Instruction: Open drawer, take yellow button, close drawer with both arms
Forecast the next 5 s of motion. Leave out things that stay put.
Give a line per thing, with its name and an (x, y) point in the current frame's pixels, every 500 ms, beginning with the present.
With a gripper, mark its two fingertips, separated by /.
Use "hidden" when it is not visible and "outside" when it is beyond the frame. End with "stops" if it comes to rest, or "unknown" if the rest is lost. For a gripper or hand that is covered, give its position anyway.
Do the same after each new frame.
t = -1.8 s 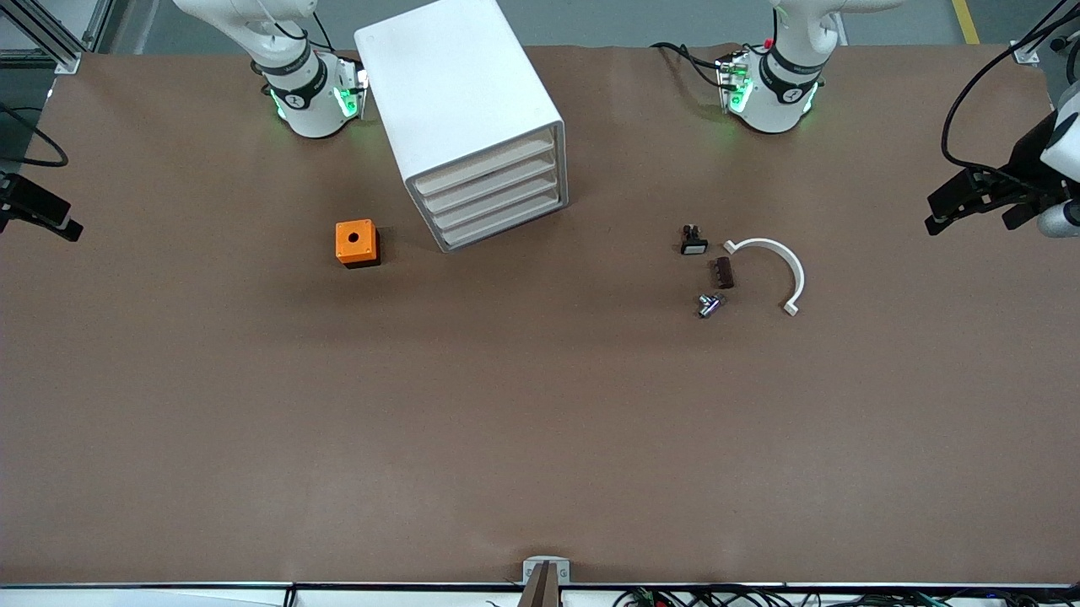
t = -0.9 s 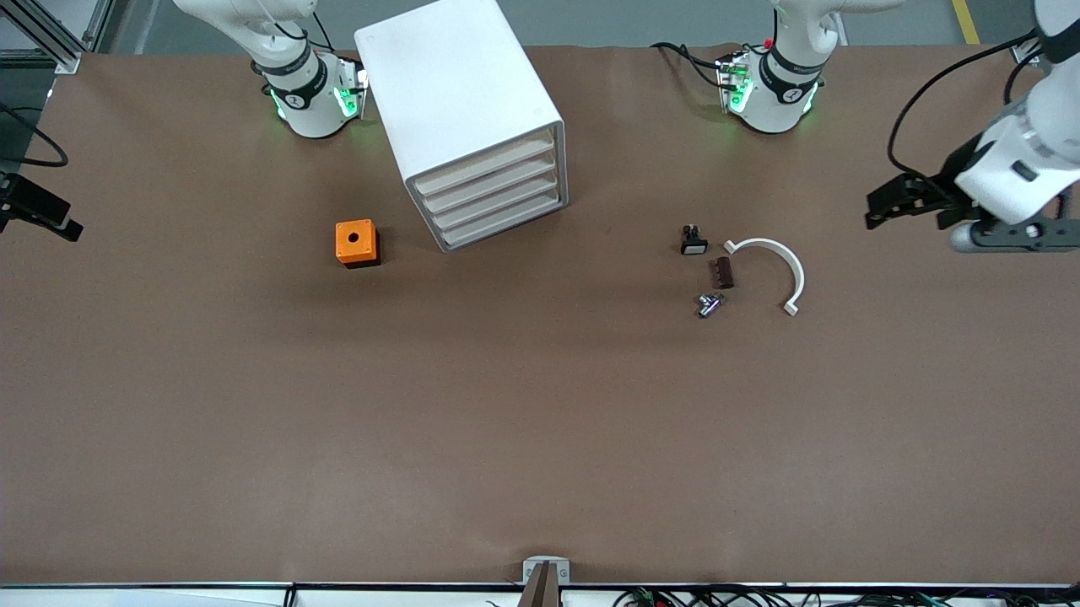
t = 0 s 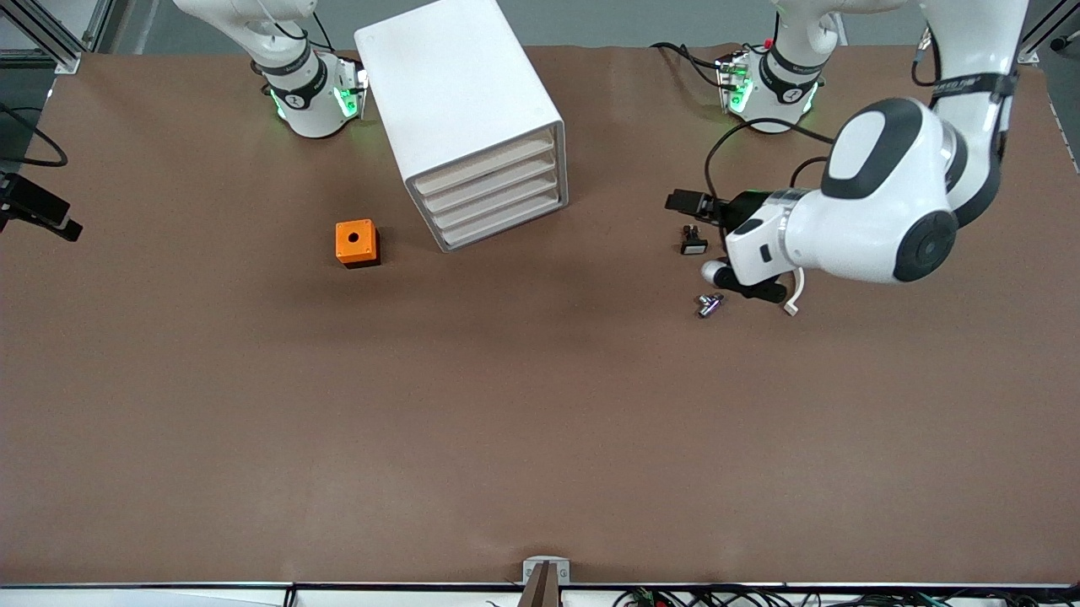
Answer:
white drawer: (464, 106) (464, 106) (464, 106) (464, 106) (464, 106) (464, 106) (464, 106) (464, 106) (469, 119) (483, 157) (502, 204)
yellow push button with blue-black body: hidden hidden hidden hidden hidden hidden hidden hidden (474, 150) (485, 179) (504, 220)
robot's left gripper: (668, 203)/(712, 218) (593, 206)/(626, 223) (557, 206)/(577, 226) (505, 180)/(520, 199) (505, 171)/(514, 190) (492, 154)/(500, 172) (484, 153)/(489, 167) (484, 158)/(486, 162) (486, 165)/(487, 169) (500, 207)/(501, 211) (523, 256)/(525, 259)
robot's right gripper: (5, 227)/(75, 234) (5, 227)/(75, 234) (5, 227)/(75, 234) (0, 226)/(70, 234) (18, 233)/(87, 239) (90, 224)/(155, 237) (157, 215)/(217, 235) (180, 212)/(239, 235) (213, 209)/(270, 235) (246, 200)/(300, 230) (347, 176)/(394, 214)

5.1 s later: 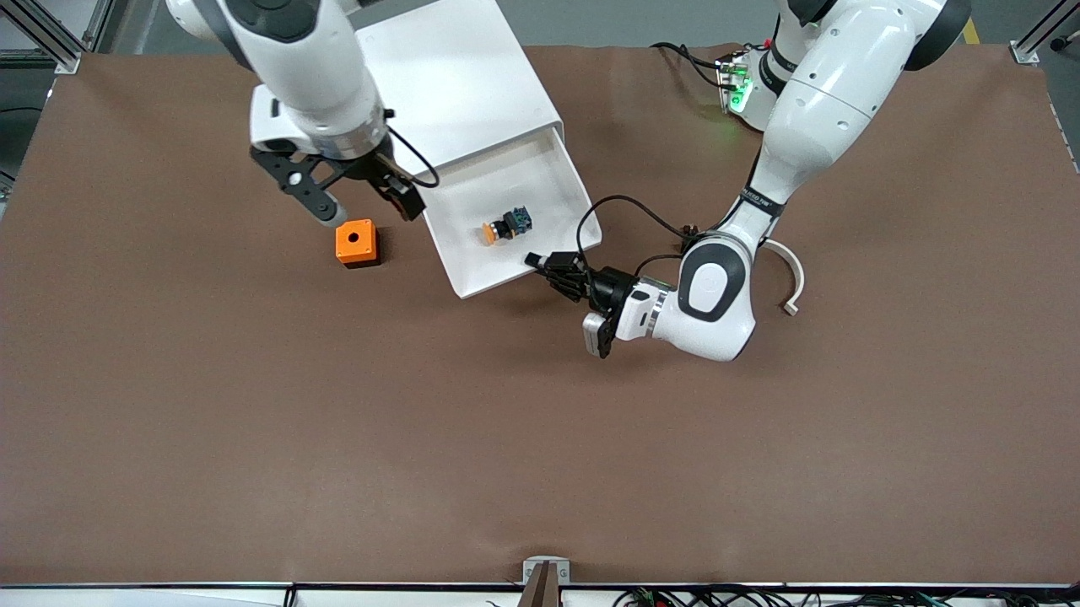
white drawer: (505, 211) (505, 211) (505, 211) (505, 211) (505, 211) (505, 211) (505, 211) (505, 211) (501, 202) (486, 166) (472, 128)
yellow push button with blue-black body: (508, 226) (508, 226) (508, 226) (508, 226) (508, 226) (508, 226) (485, 220) (364, 211) (197, 235) (119, 303) (122, 339)
robot's left gripper: (525, 259)/(526, 263) (532, 264)/(539, 279) (576, 294)/(595, 321) (622, 317)/(648, 345) (665, 332)/(702, 358) (654, 339)/(701, 350) (619, 336)/(667, 327) (568, 311)/(614, 293) (526, 276)/(570, 257) (492, 245)/(536, 227) (466, 214)/(510, 196)
robot's right gripper: (362, 173)/(407, 213) (456, 186)/(488, 229) (484, 204)/(511, 247) (495, 203)/(522, 245) (502, 204)/(528, 245) (510, 218)/(522, 237) (493, 203)/(504, 223) (389, 183)/(405, 204) (176, 206)/(200, 220) (117, 284)/(142, 289) (127, 325)/(151, 327)

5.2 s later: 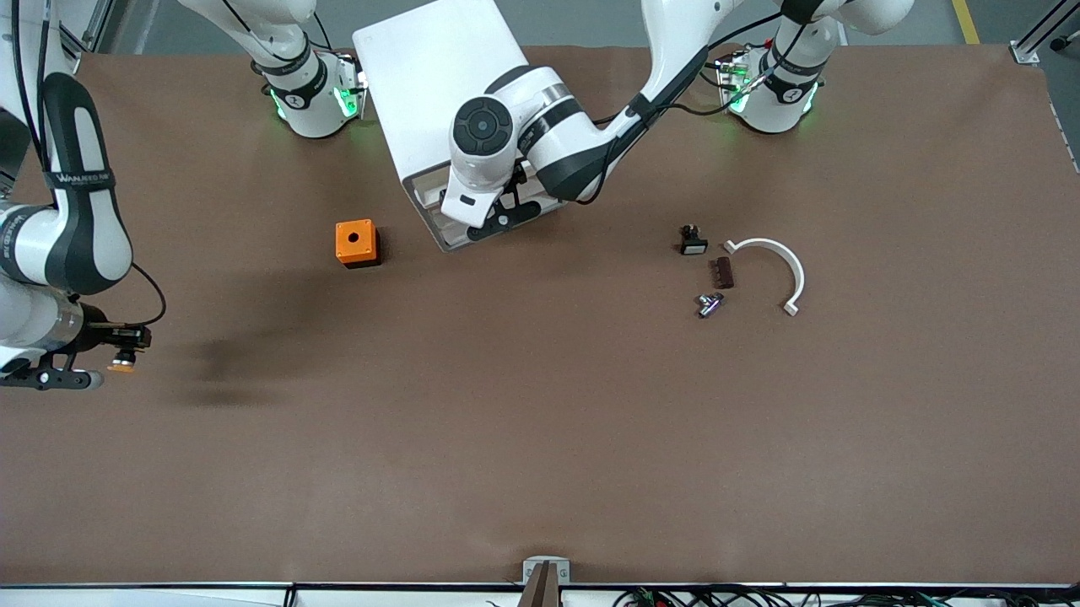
yellow push button with blue-black body: (125, 354) (129, 368) (144, 364) stops
robot's left gripper: (459, 206)/(503, 188) (442, 198)/(485, 180) (440, 209)/(483, 191) (517, 309)/(564, 294) (616, 362)/(666, 351) (760, 368)/(818, 368) (894, 313)/(963, 313) (931, 259)/(1006, 257) (933, 241)/(1009, 239) stops
robot's right gripper: (120, 340)/(143, 341) (122, 357)/(144, 357) (135, 354)/(155, 355) (137, 354)/(157, 354) (131, 354)/(160, 355) (96, 363)/(145, 364) (73, 336)/(129, 337) (89, 306)/(148, 310) (100, 285)/(157, 290) (38, 245)/(106, 250) (17, 241)/(88, 247)

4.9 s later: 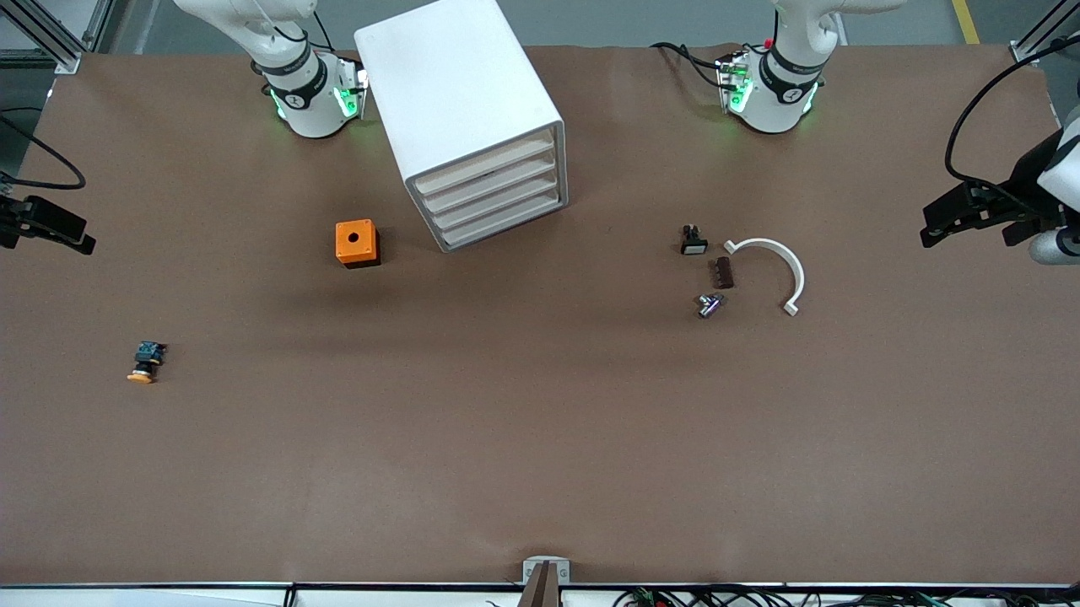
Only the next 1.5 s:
robot's right gripper: (18, 241)/(89, 247) outside/(65, 238) outside/(65, 232) outside/(61, 199)

